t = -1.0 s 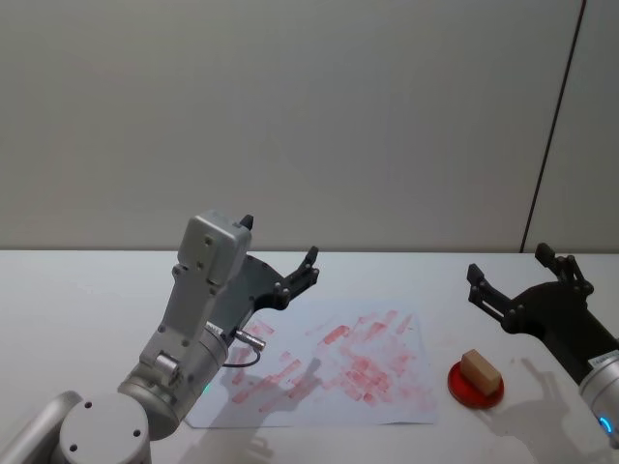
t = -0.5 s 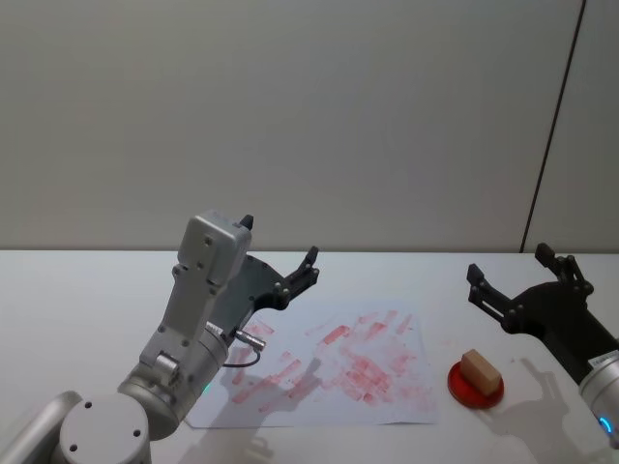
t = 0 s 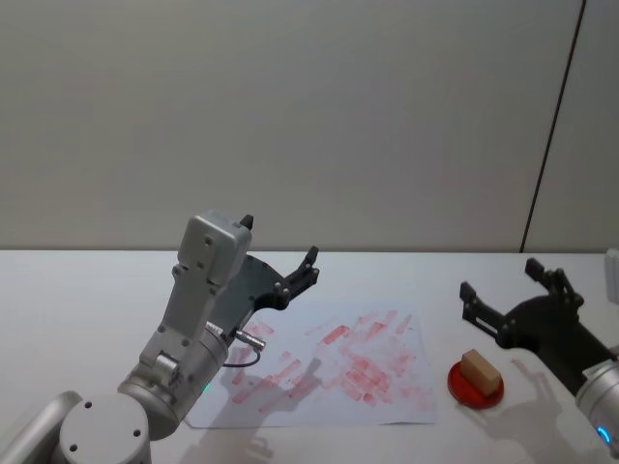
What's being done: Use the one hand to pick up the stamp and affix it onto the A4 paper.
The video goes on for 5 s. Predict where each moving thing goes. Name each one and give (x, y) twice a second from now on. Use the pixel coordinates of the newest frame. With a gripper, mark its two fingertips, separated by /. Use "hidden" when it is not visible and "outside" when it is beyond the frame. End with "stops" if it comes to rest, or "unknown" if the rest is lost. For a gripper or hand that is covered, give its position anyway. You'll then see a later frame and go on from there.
wooden stamp: (481, 373) (481, 373) (481, 373) (481, 373) (482, 371) (466, 350) (432, 359) (398, 367) (388, 373) (403, 366) (423, 356)
robot's right gripper: (467, 289)/(529, 266) (465, 338)/(520, 312) (463, 364)/(514, 336) (463, 376)/(500, 355) (470, 372)/(486, 364) (459, 353)/(470, 346) (410, 344)/(420, 336) (386, 366)/(396, 358) (380, 376)/(389, 368) (378, 375)/(388, 367) (398, 347)/(408, 339)

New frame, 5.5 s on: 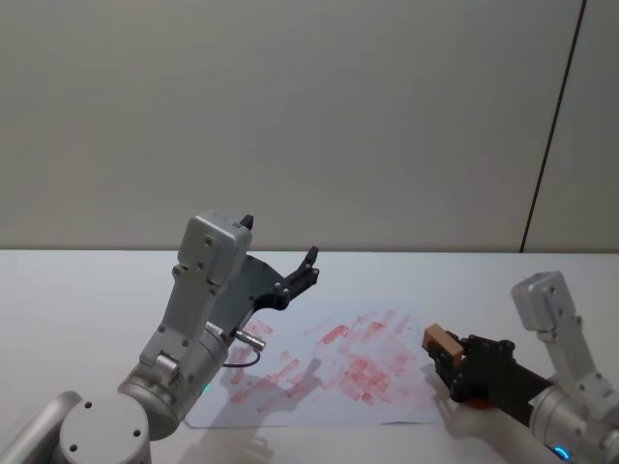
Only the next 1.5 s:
wooden stamp: (443, 346) (460, 360) stops
robot's right gripper: (433, 347)/(444, 340) (452, 360)/(463, 353) (457, 371)/(470, 363) (443, 361)/(477, 340)

